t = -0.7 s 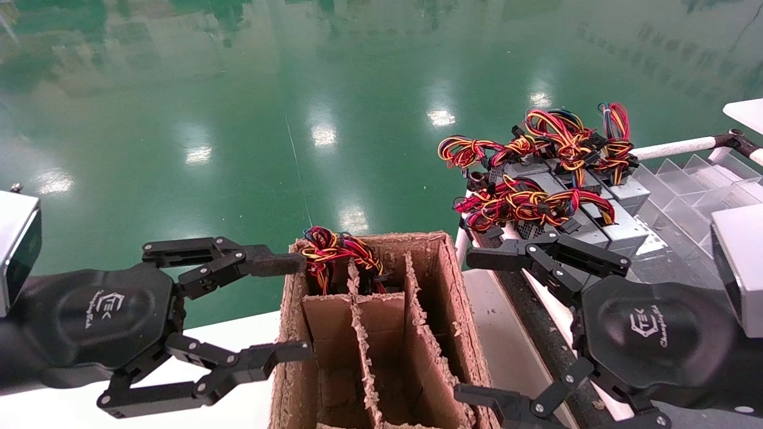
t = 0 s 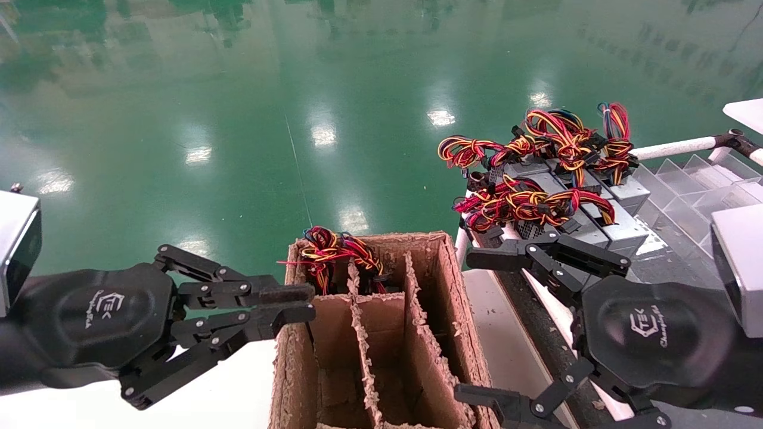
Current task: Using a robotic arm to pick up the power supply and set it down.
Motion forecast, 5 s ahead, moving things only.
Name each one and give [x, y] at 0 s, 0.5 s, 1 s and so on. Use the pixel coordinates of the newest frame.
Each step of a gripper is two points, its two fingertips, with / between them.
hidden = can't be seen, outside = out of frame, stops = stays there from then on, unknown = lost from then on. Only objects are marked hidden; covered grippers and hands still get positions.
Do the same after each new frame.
grey power supply with coloured cables: [376, 292] [376, 292] [376, 292] [376, 292] [376, 292] [376, 292] [376, 292] [376, 292] [380, 285] [387, 265] [401, 222]
grey power supply with coloured cables: [328, 286] [328, 286] [328, 286] [328, 286] [328, 286] [328, 286] [328, 286] [328, 286] [334, 281] [344, 271] [349, 265]
robot's left gripper: [300, 274]/[300, 249] [301, 264]/[301, 258] [300, 269]/[300, 253] [295, 292]/[295, 233] [283, 317]/[284, 216] [274, 328]/[277, 209] stops
robot's right gripper: [463, 395]/[466, 290] [462, 391]/[467, 289] [459, 362]/[473, 286] [400, 316]/[423, 264] [341, 283]/[368, 242] [342, 279]/[369, 241] [347, 280]/[367, 249] [349, 270]/[359, 255] [359, 253]/[363, 248] [372, 208]/[375, 204] [389, 148]/[393, 145]

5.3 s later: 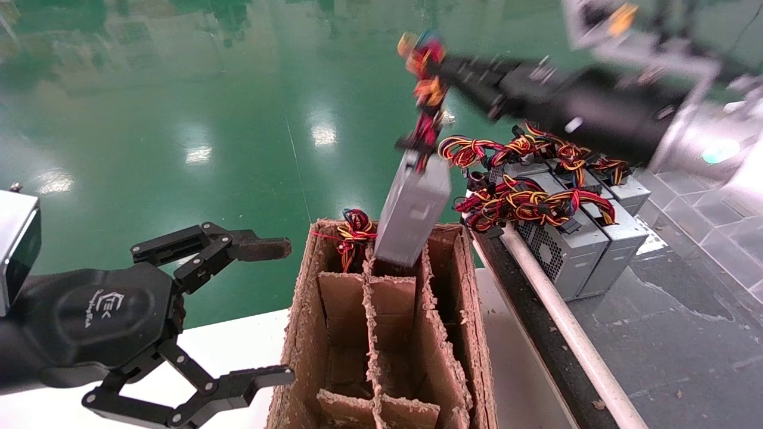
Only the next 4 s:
grey power supply with coloured cables: [415, 187] [532, 97] [680, 101] [731, 196] [703, 227] [682, 231] [653, 230] [643, 234] [635, 237]
robot's right gripper: [432, 78]/[436, 75] outside outside outside outside [728, 145]/[733, 144] [681, 143]/[685, 142] [672, 140]/[678, 138] [680, 116]/[695, 113]

